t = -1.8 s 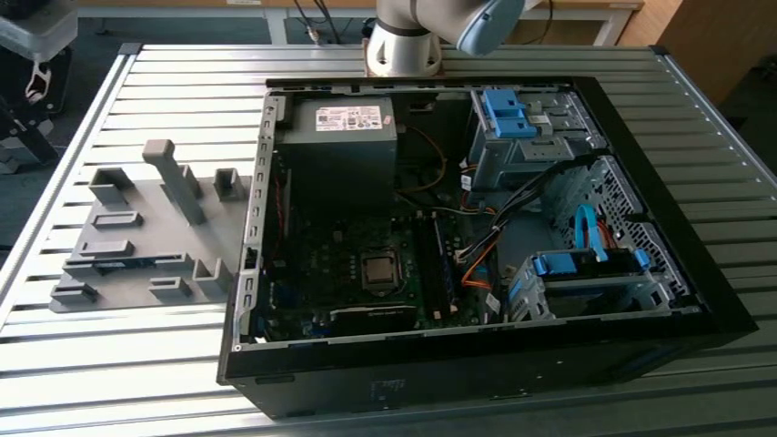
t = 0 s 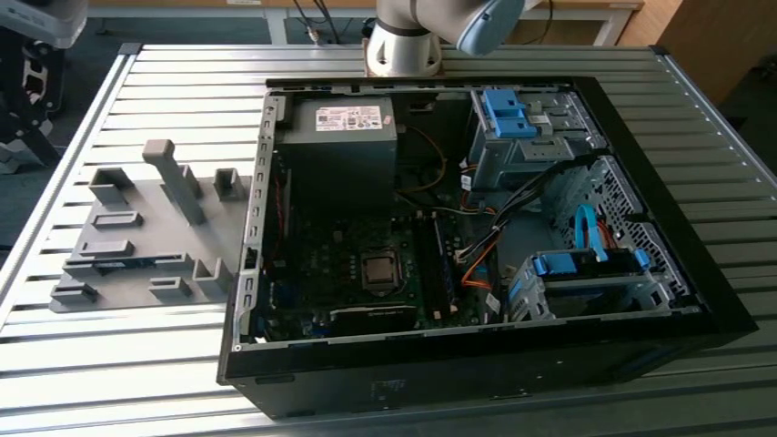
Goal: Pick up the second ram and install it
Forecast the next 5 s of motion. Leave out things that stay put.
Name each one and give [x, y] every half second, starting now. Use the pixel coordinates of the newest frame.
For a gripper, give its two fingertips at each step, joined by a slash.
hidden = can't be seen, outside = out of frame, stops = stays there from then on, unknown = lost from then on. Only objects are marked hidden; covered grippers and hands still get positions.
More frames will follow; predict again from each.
gripper: [54, 170]/[54, 170] [55, 171]/[55, 171] [61, 169]/[60, 169] [68, 168]/[68, 169] [71, 168]/[71, 169] [72, 168]/[71, 168] [72, 168]/[71, 168] [72, 168]/[71, 169] [66, 168]/[65, 169] stops

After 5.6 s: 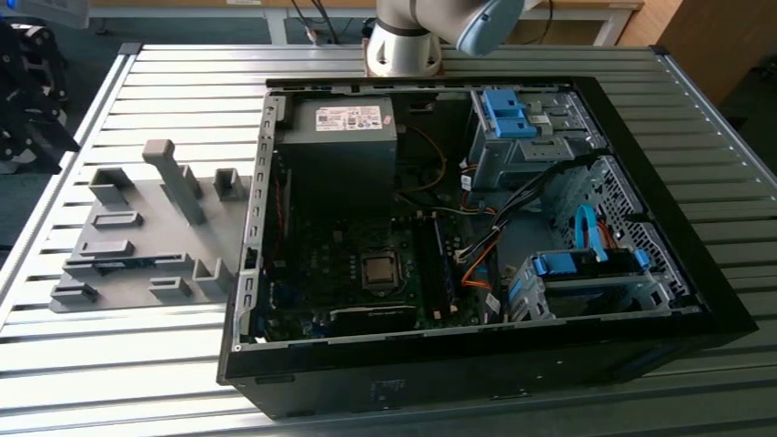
gripper: [73, 160]/[58, 181] [74, 165]/[60, 186] [76, 172]/[64, 192] [79, 177]/[67, 197] [80, 178]/[68, 198] [83, 182]/[72, 203] [85, 188]/[75, 209] [89, 192]/[79, 212] stops

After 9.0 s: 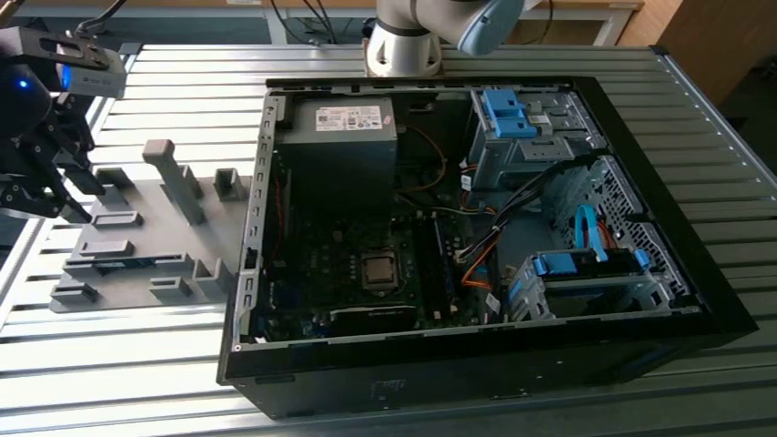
gripper: [99, 202]/[87, 228] [99, 202]/[87, 228] [100, 204]/[88, 229] [104, 209]/[92, 234] [102, 214]/[91, 239] [102, 218]/[91, 244] [103, 220]/[91, 245] [103, 220]/[92, 245] [103, 221]/[92, 246] [106, 225]/[95, 250] [110, 230]/[100, 255]

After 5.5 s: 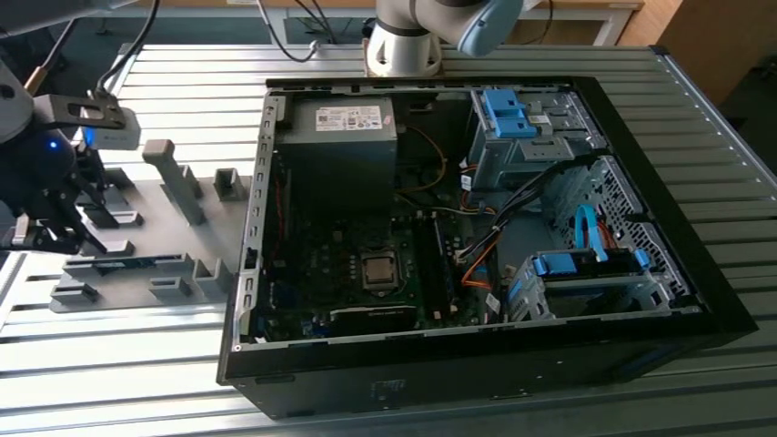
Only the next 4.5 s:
gripper: [113, 234]/[102, 259] [114, 235]/[104, 259] [117, 239]/[107, 263] [119, 241]/[109, 266] [121, 244]/[111, 268] [123, 247]/[113, 271] stops

